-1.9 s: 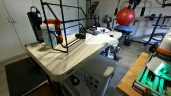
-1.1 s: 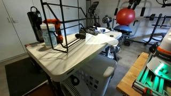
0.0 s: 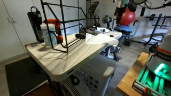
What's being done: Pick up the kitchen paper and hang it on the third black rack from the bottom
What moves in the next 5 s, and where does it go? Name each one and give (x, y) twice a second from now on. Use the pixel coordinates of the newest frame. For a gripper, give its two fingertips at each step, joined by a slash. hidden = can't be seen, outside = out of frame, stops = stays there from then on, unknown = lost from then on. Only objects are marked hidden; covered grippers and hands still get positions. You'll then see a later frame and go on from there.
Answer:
gripper: (120, 20)/(118, 26) (115, 25)/(114, 32) (113, 26)/(114, 33) (111, 34)/(112, 41) (107, 35)/(109, 42) (104, 37)/(106, 44) (101, 37)/(102, 44) (100, 37)/(102, 44) (101, 36)/(102, 44) (100, 36)/(101, 43) (99, 33)/(100, 41)

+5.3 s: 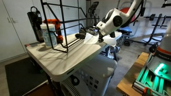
white kitchen paper: (99, 39) (98, 39) (98, 39) (97, 39) (97, 39) (97, 39) (97, 40) (98, 40) (98, 38) (94, 30) (95, 22)
gripper: (97, 33)/(98, 41) (94, 36)/(96, 43) (92, 37)/(93, 44) (89, 35)/(89, 43) (88, 35)/(89, 43) (89, 39)/(89, 43) (90, 42)/(90, 43) (91, 43)/(91, 43) (89, 31)/(88, 32) (92, 10)/(91, 10) (98, 1)/(98, 1)

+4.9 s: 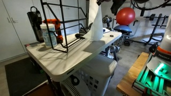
white kitchen paper: (95, 22) (95, 20) (93, 6) (89, 3) (93, 3) (93, 4) (88, 6) (83, 7) (83, 7) (83, 7) (80, 6)
gripper: (98, 1)/(97, 1) outside outside outside outside outside outside outside outside outside outside

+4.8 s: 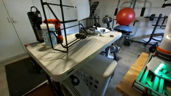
white kitchen paper: (81, 7) (78, 5) (77, 7) (78, 7) (79, 7) (79, 7) (79, 7) (80, 7) (80, 7) (78, 7) (77, 7)

